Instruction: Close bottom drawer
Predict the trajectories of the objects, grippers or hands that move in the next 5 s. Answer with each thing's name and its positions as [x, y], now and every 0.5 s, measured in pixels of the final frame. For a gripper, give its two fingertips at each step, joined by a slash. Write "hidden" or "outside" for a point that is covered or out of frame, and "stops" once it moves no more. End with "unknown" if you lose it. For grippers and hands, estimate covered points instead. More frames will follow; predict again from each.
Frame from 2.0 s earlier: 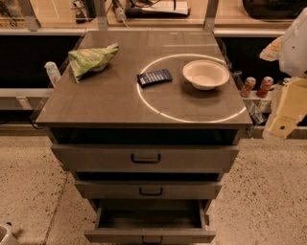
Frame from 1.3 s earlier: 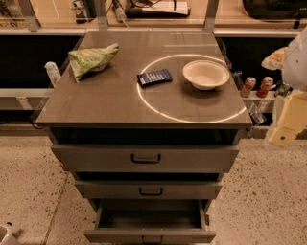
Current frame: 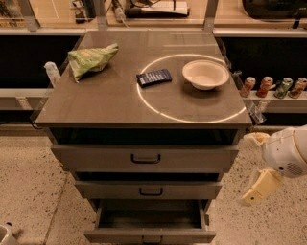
robot gripper with yellow fingers: [241, 202]/[244, 137] [234, 217]/[240, 156] [225, 222]/[234, 173] [218, 217]/[226, 187] [218, 208]/[222, 194] [218, 205]/[220, 200] [214, 212]/[215, 208] [210, 220]/[211, 216] [206, 223]/[207, 219] [201, 231]/[201, 226] [196, 237]/[197, 233]

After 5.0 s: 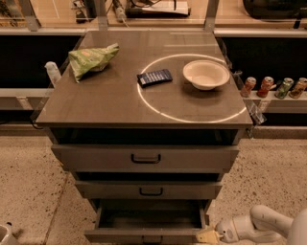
grey drawer with black handle: [150, 223] [150, 223] [150, 223] [150, 220] [150, 220] [150, 218] [150, 215] [150, 213] [150, 211] stops
robot gripper with yellow fingers: [196, 237]/[197, 233] [194, 238]/[195, 234] [193, 240]/[194, 236] [193, 237]/[194, 234] [192, 237]/[193, 234] [191, 234]/[192, 231] [191, 229]/[192, 226] [191, 226]/[192, 222] [191, 223]/[192, 220] [191, 222]/[191, 219] [190, 221]/[190, 217]

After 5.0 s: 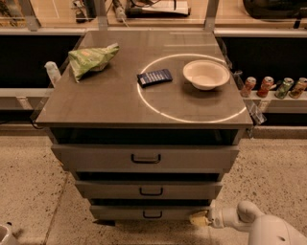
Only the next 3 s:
robot gripper with yellow fingers: [190, 221]/[190, 217] [190, 221]/[190, 217] [189, 221]/[190, 217] [194, 228]/[194, 224] [195, 230]/[196, 227] [195, 232]/[197, 224] [196, 238]/[203, 218]

